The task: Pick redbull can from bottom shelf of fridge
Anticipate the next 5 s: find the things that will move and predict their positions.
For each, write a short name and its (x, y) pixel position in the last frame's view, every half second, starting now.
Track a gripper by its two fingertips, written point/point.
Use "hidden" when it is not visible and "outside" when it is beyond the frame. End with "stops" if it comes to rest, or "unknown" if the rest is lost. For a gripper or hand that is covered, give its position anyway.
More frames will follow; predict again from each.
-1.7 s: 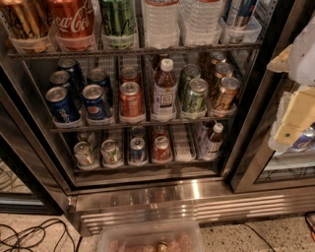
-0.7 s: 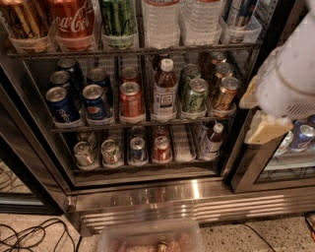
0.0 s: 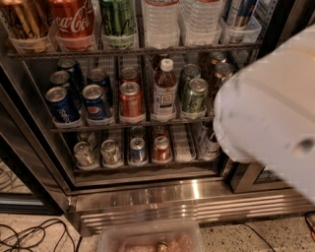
robot gripper: (236, 155)/(230, 126) (234, 160)/(228, 132) (228, 166)/(224, 140) (219, 170)/(217, 147) (208, 170)/(208, 149) (193, 175)/(194, 156) (187, 175)/(188, 159) (173, 173)/(175, 162) (165, 167)/(168, 156) (160, 163)/(163, 153) (163, 162)/(166, 155)

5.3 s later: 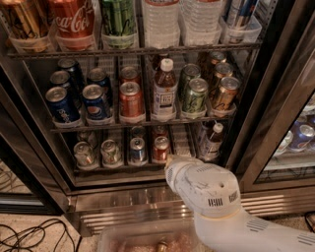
robot gripper: (167, 160)/(170, 156) (170, 159)/(172, 156) (164, 160)/(168, 158) (156, 161)/(160, 160) (151, 159)/(155, 158) (147, 159)/(151, 158) (141, 158)/(145, 157) (138, 159)/(143, 158) (137, 159)/(142, 157) (136, 158)/(141, 157) (134, 158)/(142, 156)

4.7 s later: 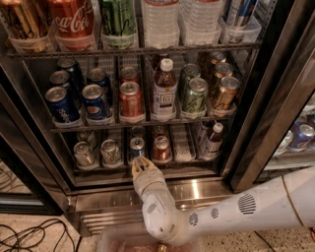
robot gripper: (135, 158)/(141, 157) (133, 159)/(142, 155) (129, 160)/(145, 153) (126, 161)/(147, 151) (126, 156)/(147, 147) (127, 151)/(147, 143) (127, 151)/(146, 142) (126, 150)/(145, 142) stops

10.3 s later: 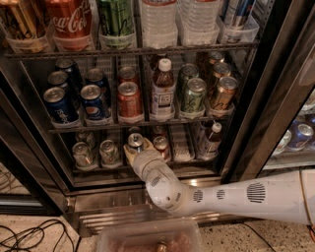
red bull can: (135, 146) (135, 146) (133, 147) (131, 149) (127, 153) (127, 154) (126, 159) (126, 166) (127, 167) (128, 169) (129, 171)
red bull can: (135, 139) (135, 140) (135, 141) (135, 144) (135, 148) (135, 149) stops
robot gripper: (124, 145)/(144, 138) (124, 143)/(145, 137) (123, 144)/(145, 137) (121, 146)/(143, 139) (117, 150)/(139, 143) (117, 151)/(139, 145) (117, 157)/(139, 150) (116, 163)/(139, 156) (117, 164)/(140, 156) (118, 165)/(141, 158) (119, 167)/(141, 159)

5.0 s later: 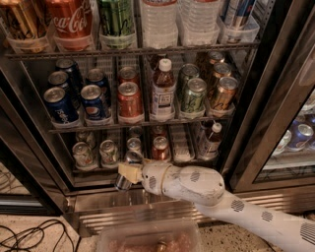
red bull can: (129, 171) (130, 173) (131, 174) (131, 176) (132, 179) (133, 182) (134, 183) (134, 184) (134, 185) stops
robot gripper: (119, 167)/(141, 159) (120, 169)/(142, 161) (121, 170)/(143, 163) (122, 172)/(143, 164) (123, 175)/(144, 168) (123, 178)/(145, 170) (124, 178)/(146, 170) (124, 180)/(146, 172) (124, 181)/(146, 173) (124, 182)/(146, 174) (125, 185)/(146, 176)

